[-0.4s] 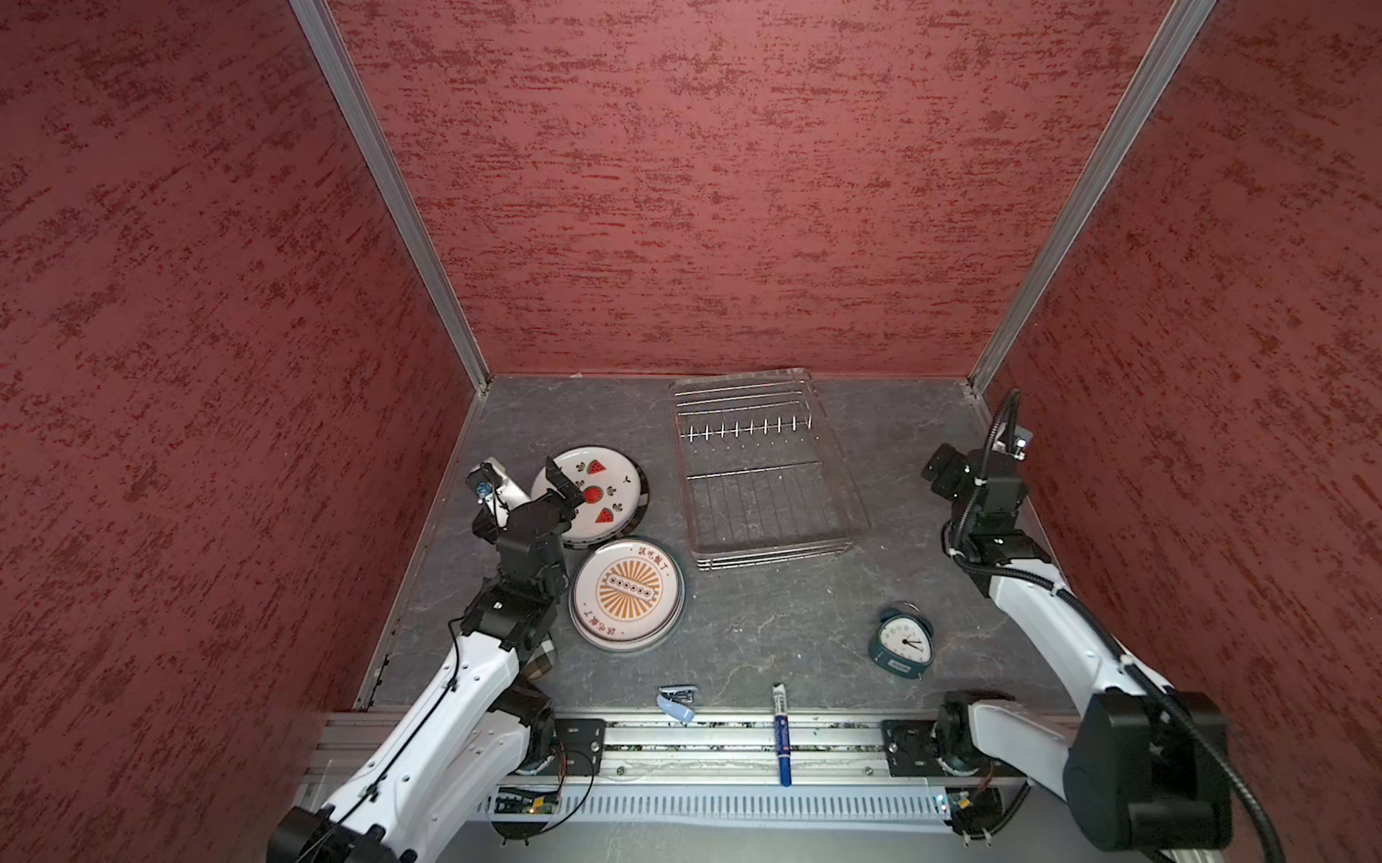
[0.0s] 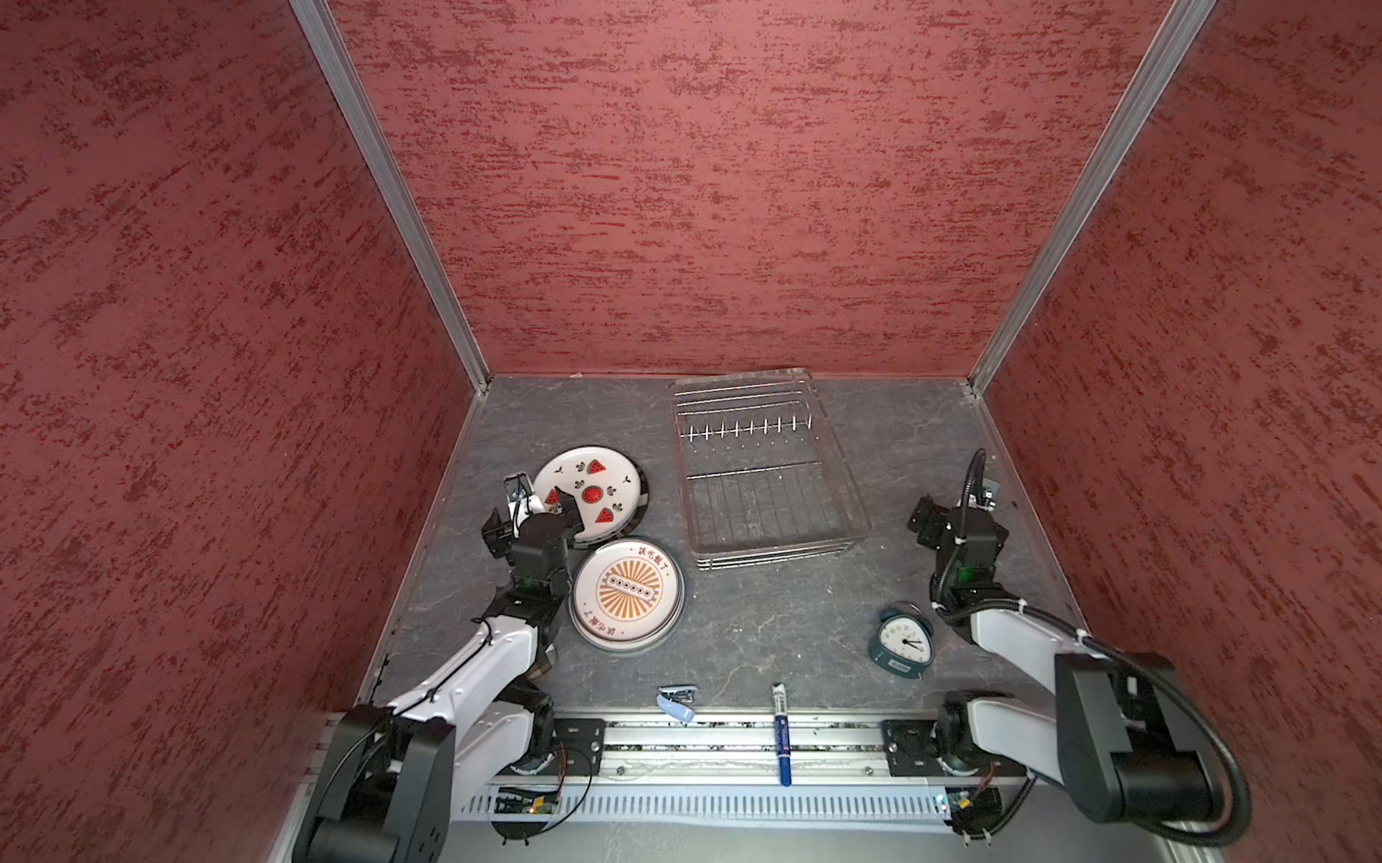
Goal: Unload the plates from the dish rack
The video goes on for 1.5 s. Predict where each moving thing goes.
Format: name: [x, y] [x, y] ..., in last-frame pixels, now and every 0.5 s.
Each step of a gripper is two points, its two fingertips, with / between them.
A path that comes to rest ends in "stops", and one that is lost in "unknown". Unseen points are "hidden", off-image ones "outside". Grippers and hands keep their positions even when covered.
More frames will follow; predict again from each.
robot's left gripper: [499, 509]/[555, 490] [513, 496]/[565, 482] [527, 483]/[577, 474] [539, 480]/[589, 476]

